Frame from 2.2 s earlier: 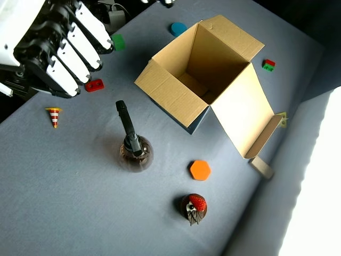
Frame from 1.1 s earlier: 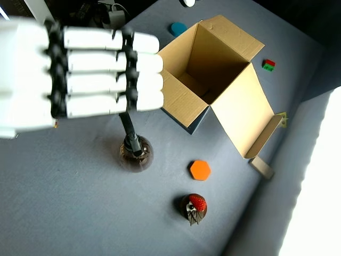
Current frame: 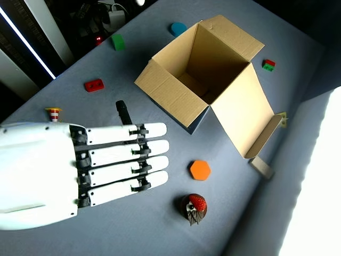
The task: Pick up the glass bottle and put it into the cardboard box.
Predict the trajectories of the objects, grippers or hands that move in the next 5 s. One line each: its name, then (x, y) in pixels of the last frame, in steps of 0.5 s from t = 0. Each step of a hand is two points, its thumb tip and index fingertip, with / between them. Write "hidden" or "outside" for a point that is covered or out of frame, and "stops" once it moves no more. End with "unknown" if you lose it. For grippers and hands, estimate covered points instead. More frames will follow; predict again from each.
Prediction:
brown glass spray bottle: (134, 144) (134, 144) (134, 144) (134, 144) (134, 144) (133, 144) (132, 143) (131, 143) (132, 146) (131, 138) (136, 110)
left robot hand: (91, 136)/(166, 129) (105, 141)/(172, 140) (113, 140)/(179, 141) (121, 142)/(187, 142) (122, 142)/(185, 141) (122, 142)/(177, 141) (122, 143)/(166, 142) (122, 144)/(155, 144) (118, 147)/(155, 147) (113, 143)/(160, 141) (108, 110)/(167, 106)
right robot hand: outside (78, 0)/(137, 17) (76, 11)/(134, 34) (73, 22)/(128, 43) (81, 28)/(133, 46) (87, 33)/(139, 50) (93, 39)/(143, 55) (98, 45)/(148, 60) (101, 50)/(149, 64) (105, 51)/(150, 63) (110, 51)/(151, 60)

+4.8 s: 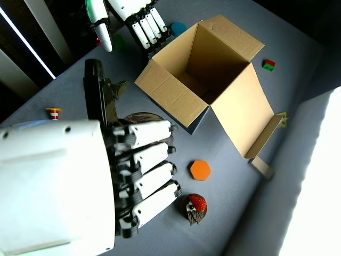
brown glass spray bottle: (130, 128) (142, 92) (166, 55) (184, 49) (192, 55) (198, 61) (201, 63) (203, 64) stops
left robot hand: (109, 136)/(163, 133) (107, 85)/(171, 78) (141, 38)/(193, 22) (162, 33)/(205, 18) (170, 40)/(205, 27) (178, 48)/(213, 35) (182, 56)/(218, 42) (186, 65)/(220, 46) (186, 70)/(221, 49) (185, 53)/(243, 38) (180, 28)/(244, 24)
right robot hand: (109, 51)/(151, 60) (111, 51)/(152, 60) outside outside outside (111, 51)/(152, 60) (111, 51)/(152, 60) (111, 51)/(152, 60) (111, 51)/(152, 60) (109, 50)/(151, 60) (102, 43)/(150, 57)

